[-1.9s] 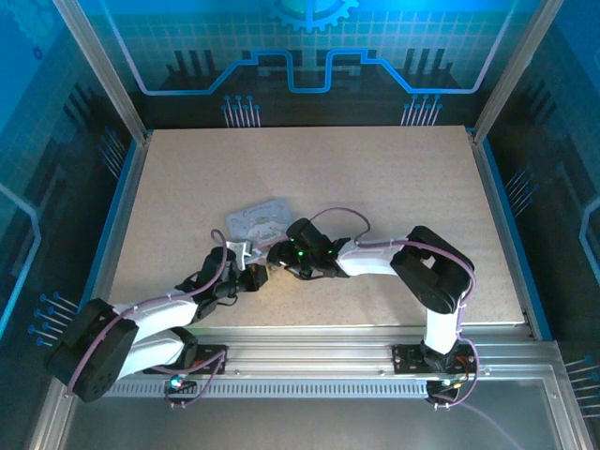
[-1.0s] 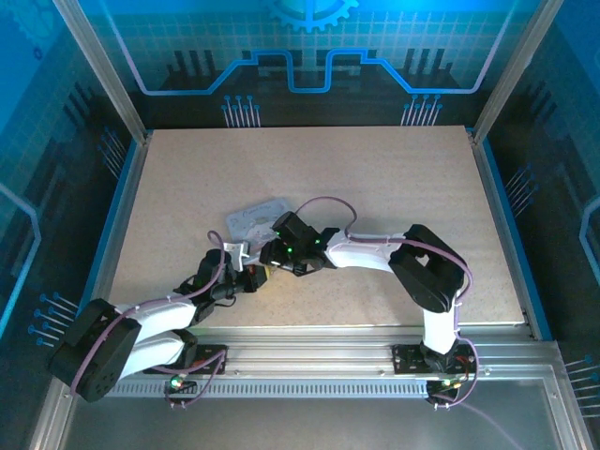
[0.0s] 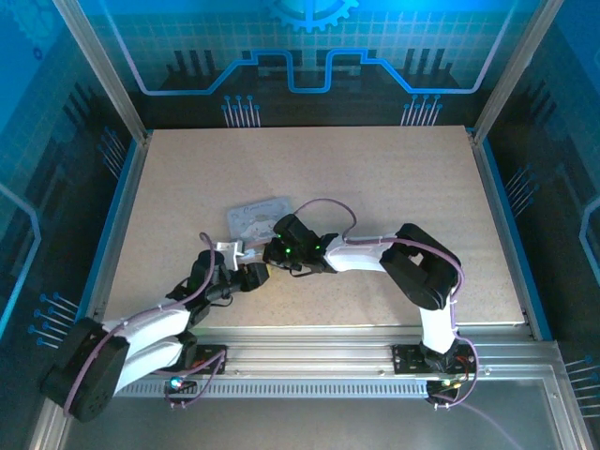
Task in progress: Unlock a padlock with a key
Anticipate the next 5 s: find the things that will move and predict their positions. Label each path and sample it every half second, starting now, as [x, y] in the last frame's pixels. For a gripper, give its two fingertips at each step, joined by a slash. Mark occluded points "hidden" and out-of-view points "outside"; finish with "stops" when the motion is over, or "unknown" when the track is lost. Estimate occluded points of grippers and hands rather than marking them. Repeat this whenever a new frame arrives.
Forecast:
robot's left gripper: [256, 266]/[266, 266] [256, 268]/[264, 267] [262, 266]/[264, 266] [264, 266]/[264, 266] [261, 264]/[261, 264] [259, 261]/[259, 261] [245, 253]/[252, 252] [255, 269]/[260, 269] [264, 268]/[266, 268] stops

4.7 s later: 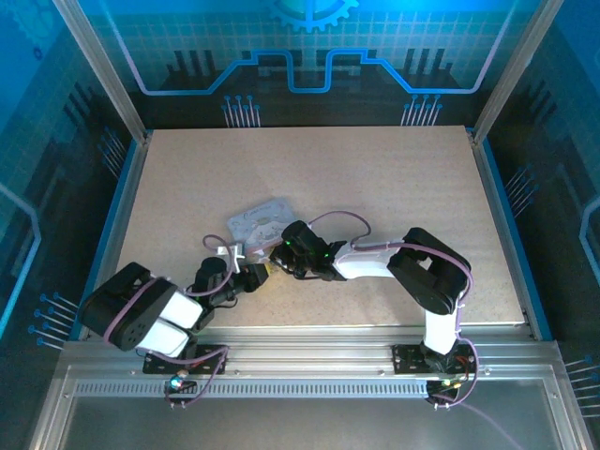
translucent blue plastic box: [263, 231] [264, 230] [264, 230] [265, 230] [271, 232] [277, 233] [277, 231] [276, 231] [274, 232] [271, 233] [269, 234]
robot's left gripper: [261, 266]/[266, 265] [267, 265]/[271, 264] [270, 263]/[270, 263] [271, 262]/[271, 262] [280, 263]/[280, 263] [287, 265]/[287, 265] [282, 264]/[282, 264] [284, 264]/[284, 264] [282, 265]/[282, 265] [280, 265]/[280, 265] [273, 266]/[273, 266]
robot's right gripper: [274, 256]/[275, 257] [274, 256]/[275, 257] [275, 255]/[277, 256] [276, 254]/[277, 255] [285, 255]/[287, 256] [293, 255]/[294, 255] [290, 243]/[304, 254] [285, 247]/[299, 258] [281, 256]/[295, 265] [284, 259]/[285, 259] [277, 257]/[280, 259]

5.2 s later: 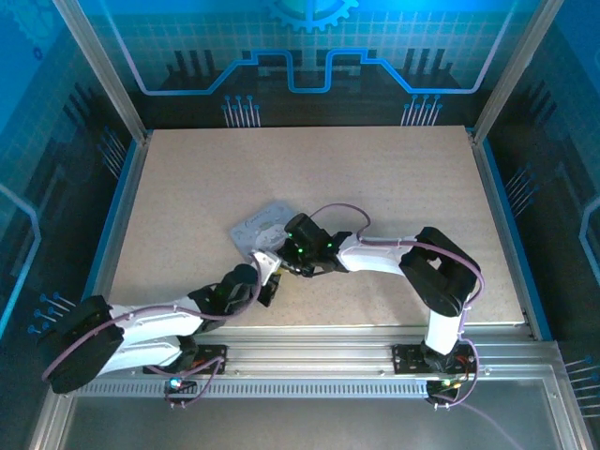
robot's left gripper: [274, 269]/[274, 269] [278, 268]/[284, 273] [257, 258]/[268, 262] [270, 272]/[277, 273] [270, 268]/[275, 268] [274, 265]/[276, 265] [276, 265]/[276, 265] [277, 264]/[277, 264] [278, 261]/[278, 261] [276, 258]/[276, 258] [270, 257]/[276, 258]

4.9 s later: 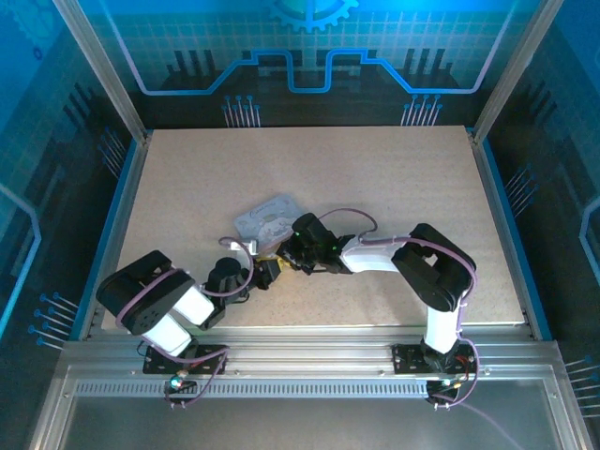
translucent blue plastic box: [271, 227] [271, 228] [271, 228] [271, 229] [271, 229] [274, 230] [279, 232] [282, 234] stops
robot's left gripper: [270, 257]/[277, 258] [275, 259]/[281, 260] [280, 260]/[281, 260] [275, 259]/[275, 259] [283, 257]/[285, 259] [266, 254]/[280, 263] [252, 255]/[267, 260] stops
robot's right gripper: [279, 253]/[282, 255] [282, 254]/[285, 256] [281, 253]/[284, 256] [277, 251]/[280, 253] [286, 250]/[290, 252] [292, 254]/[296, 254] [305, 253]/[308, 253] [305, 255]/[308, 255] [307, 253]/[310, 253] [310, 247]/[314, 248] [309, 251]/[314, 251]

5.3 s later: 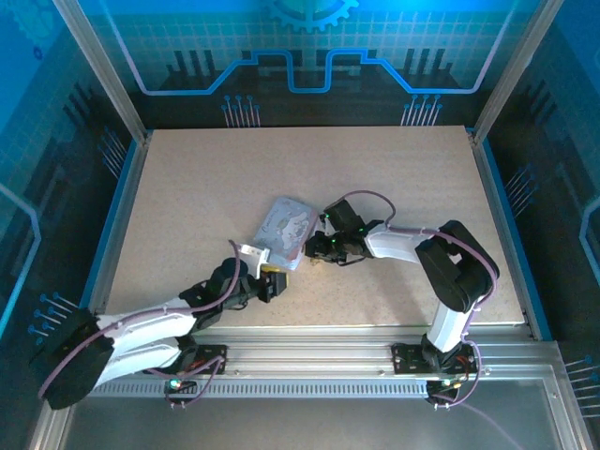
robot's left gripper: [274, 268]/[283, 271] [285, 265]/[292, 266] [293, 265]/[297, 265] [294, 264]/[294, 264] [290, 264]/[290, 264] [289, 266]/[289, 266] [291, 265]/[291, 265] [289, 265]/[289, 265] [291, 261]/[291, 261] [281, 263]/[281, 263] [285, 266]/[285, 266]
robot's right gripper: [308, 251]/[312, 253] [295, 259]/[300, 262] [296, 258]/[301, 261] [294, 257]/[299, 261] [291, 251]/[307, 262] [297, 249]/[310, 258] [300, 258]/[311, 266] [297, 258]/[307, 268] [297, 237]/[310, 247] [292, 246]/[305, 255] [290, 254]/[299, 260]

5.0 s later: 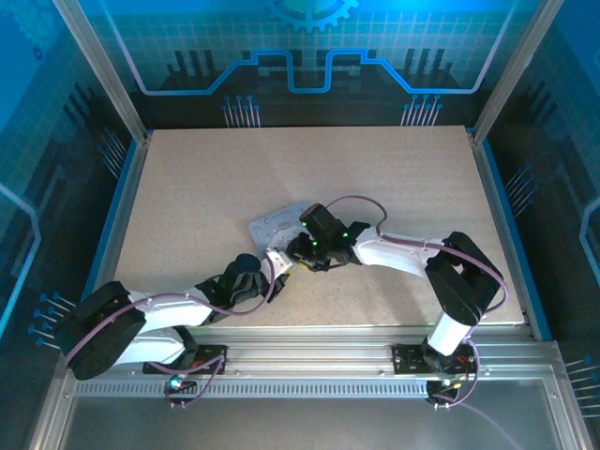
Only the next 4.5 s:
robot's left gripper: [285, 266]/[285, 266] [285, 268]/[285, 268] [285, 269]/[285, 269] [282, 260]/[292, 271] [256, 249]/[273, 260] [249, 253]/[267, 263] stops
robot's right gripper: [290, 254]/[298, 260] [292, 257]/[298, 261] [294, 260]/[294, 260] [294, 258]/[294, 258] [302, 261]/[302, 261] [306, 258]/[306, 258] [303, 250]/[303, 250] [297, 248]/[297, 248] [295, 247]/[295, 247] [303, 246]/[303, 246]

